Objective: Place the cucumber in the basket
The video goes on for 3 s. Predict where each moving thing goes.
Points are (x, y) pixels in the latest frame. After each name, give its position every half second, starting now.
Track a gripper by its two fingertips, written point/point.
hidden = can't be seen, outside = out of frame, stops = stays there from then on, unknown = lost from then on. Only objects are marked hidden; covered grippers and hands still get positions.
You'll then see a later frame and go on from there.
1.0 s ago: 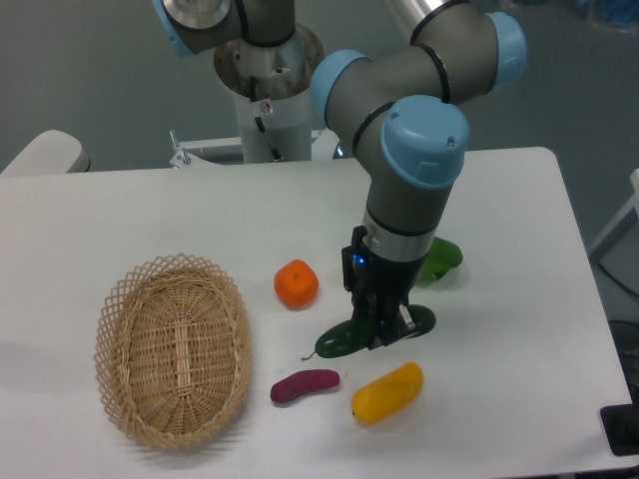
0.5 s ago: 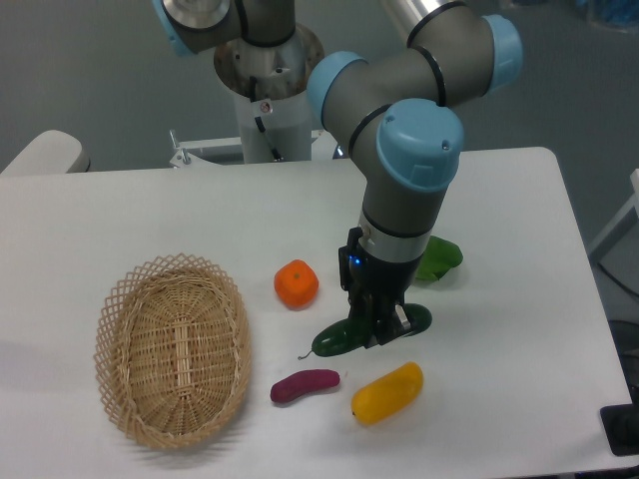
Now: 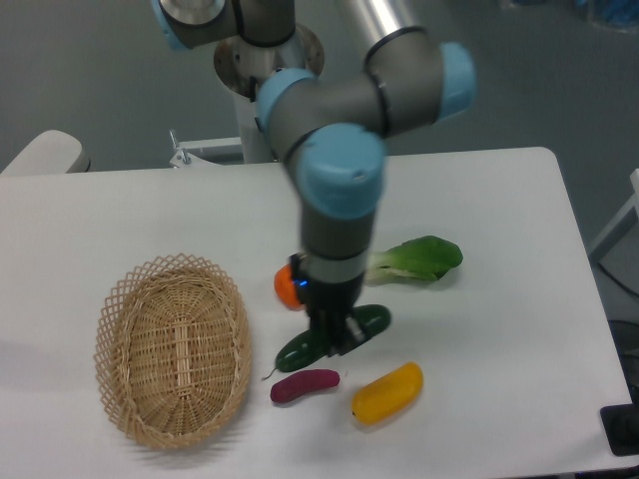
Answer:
dark green cucumber: (332, 338) (256, 326) (194, 319) (176, 325) (172, 334) (173, 343) (173, 344)
gripper: (328, 346)/(318, 333) (257, 336)/(242, 329) (189, 325)/(174, 321) (171, 341)/(157, 337) (174, 347)/(156, 341) (187, 353)/(134, 338) (279, 364)/(224, 343)

